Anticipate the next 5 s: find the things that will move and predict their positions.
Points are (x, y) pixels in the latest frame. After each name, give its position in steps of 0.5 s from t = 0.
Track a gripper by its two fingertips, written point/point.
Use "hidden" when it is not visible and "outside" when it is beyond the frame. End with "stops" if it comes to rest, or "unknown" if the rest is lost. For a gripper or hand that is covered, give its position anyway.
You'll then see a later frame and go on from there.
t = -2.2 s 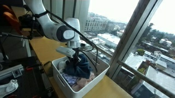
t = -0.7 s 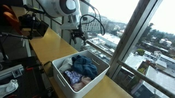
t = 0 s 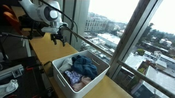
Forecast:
red plush rose with green leaves: (52, 68) (52, 68) (52, 68) (52, 68) (54, 66) (61, 55) (70, 49) (74, 58) (70, 69) (69, 73) (69, 75)
gripper: (64, 46)/(56, 45) (59, 54)/(51, 52) (58, 61)/(51, 59) (58, 67)/(52, 64) (58, 64)/(56, 63) (63, 52)/(61, 52) (73, 43)/(71, 43) (77, 53)/(76, 52) (71, 68)/(69, 67) (66, 77)/(65, 76) (70, 78)/(65, 74)

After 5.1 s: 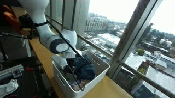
red plush rose with green leaves: (69, 75) (69, 71) (69, 71) (68, 71) (68, 71) (68, 72) (68, 72) (68, 71) (66, 63) (63, 54) (61, 45)
gripper: (71, 76)/(66, 72) (75, 69)/(68, 64) (77, 68)/(69, 63) (81, 62)/(73, 58) (74, 65)/(66, 60) (67, 70)/(60, 65) (67, 69)/(63, 66) (65, 70)/(64, 69) (71, 59)/(70, 58) (68, 38)/(67, 38) (62, 41)/(61, 41)

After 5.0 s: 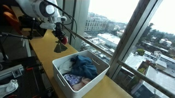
red plush rose with green leaves: (61, 45) (60, 50) (59, 55) (59, 55) (59, 55) (59, 55) (59, 55) (65, 54) (75, 52) (77, 56) (73, 65)
gripper: (62, 41)/(61, 41) (60, 52)/(59, 51) (62, 54)/(58, 52) (66, 50)/(59, 47) (66, 50)/(60, 47) (63, 53)/(57, 50) (61, 55)/(58, 54) (65, 53)/(64, 52) (78, 48)/(77, 48) (90, 47)/(88, 46) (78, 60)/(77, 59)

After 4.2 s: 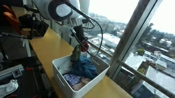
red plush rose with green leaves: (80, 51) (76, 59) (72, 67) (71, 70) (70, 71) (70, 70) (70, 70) (70, 70) (69, 71) (69, 71) (69, 63)
gripper: (84, 47)/(83, 46) (86, 52)/(85, 51) (75, 64)/(74, 63) (73, 69)/(70, 66) (77, 65)/(71, 60) (82, 54)/(74, 50) (80, 54)/(73, 50) (76, 62)/(69, 57) (72, 66)/(66, 62) (70, 67)/(68, 65) (73, 59)/(72, 59)

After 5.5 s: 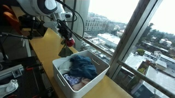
red plush rose with green leaves: (67, 47) (61, 49) (58, 57) (59, 56) (60, 56) (61, 55) (61, 55) (60, 56) (62, 55) (71, 51) (81, 51)
gripper: (69, 41)/(68, 41) (62, 44)/(61, 43) (60, 53)/(59, 53) (61, 54)/(60, 53) (65, 52)/(61, 49) (67, 49)/(62, 46) (66, 52)/(61, 48) (63, 56)/(58, 53) (63, 56)/(60, 54) (72, 52)/(71, 51) (85, 50)/(84, 50)

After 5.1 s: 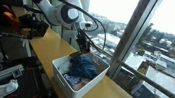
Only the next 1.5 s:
red plush rose with green leaves: (82, 51) (74, 63) (74, 66) (74, 66)
gripper: (86, 51)/(84, 50) (78, 65)/(76, 64) (75, 69)/(73, 68) (77, 69)/(72, 66)

